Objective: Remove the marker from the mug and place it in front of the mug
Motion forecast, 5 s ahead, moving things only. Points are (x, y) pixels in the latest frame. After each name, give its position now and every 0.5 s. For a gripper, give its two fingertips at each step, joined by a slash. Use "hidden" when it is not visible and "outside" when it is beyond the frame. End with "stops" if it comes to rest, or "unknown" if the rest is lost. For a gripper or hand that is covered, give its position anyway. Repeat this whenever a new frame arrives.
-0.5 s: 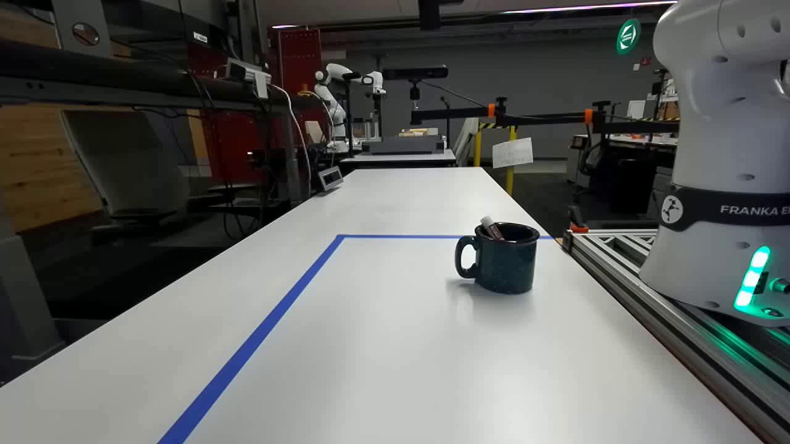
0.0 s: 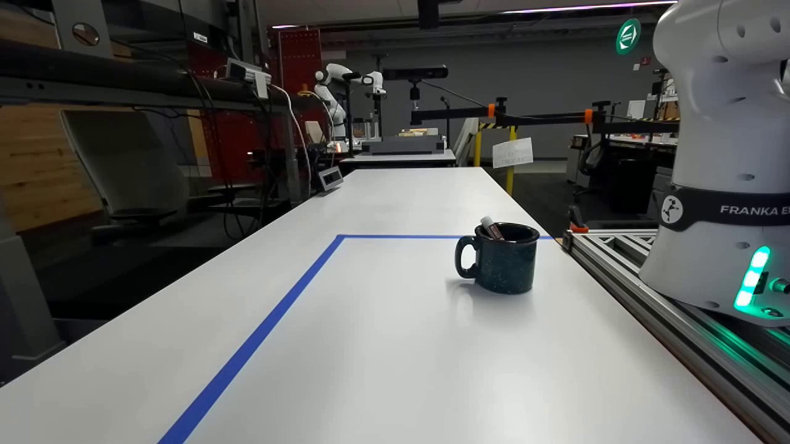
brown-capped marker: (505, 247) (505, 247) (505, 247) (505, 247) (505, 247) (505, 247) (505, 247) (502, 236) (499, 222) (495, 207) (484, 195)
gripper: (429, 30)/(449, 8) (457, 81)/(470, 69) (489, 136)/(487, 137) (474, 156)/(455, 161) (487, 178)/(467, 187) (497, 191)/(478, 203) (496, 209)/(485, 217) (495, 221)/(488, 226) (488, 216)/(484, 219) (486, 181)/(480, 182) (481, 171)/(474, 169)

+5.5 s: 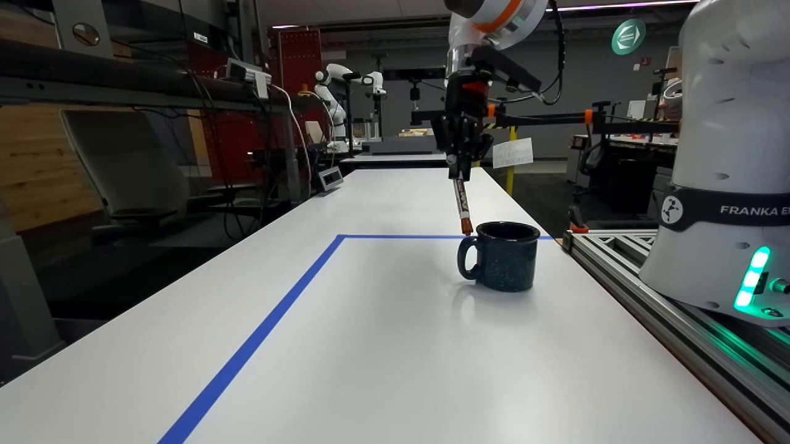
brown-capped marker: (462, 205) (460, 226) (456, 242) (452, 251) (455, 255) (454, 256) (444, 259) (447, 266) (451, 273) stops
gripper: (464, 182)/(456, 179) (456, 198)/(448, 196) (458, 217)/(449, 215) (452, 226)/(443, 226) (448, 233)/(441, 234) (439, 237)/(432, 239) (427, 242)/(420, 244) (429, 252)/(422, 256) (430, 224)/(410, 235) (443, 174)/(431, 181) (439, 157)/(428, 166)

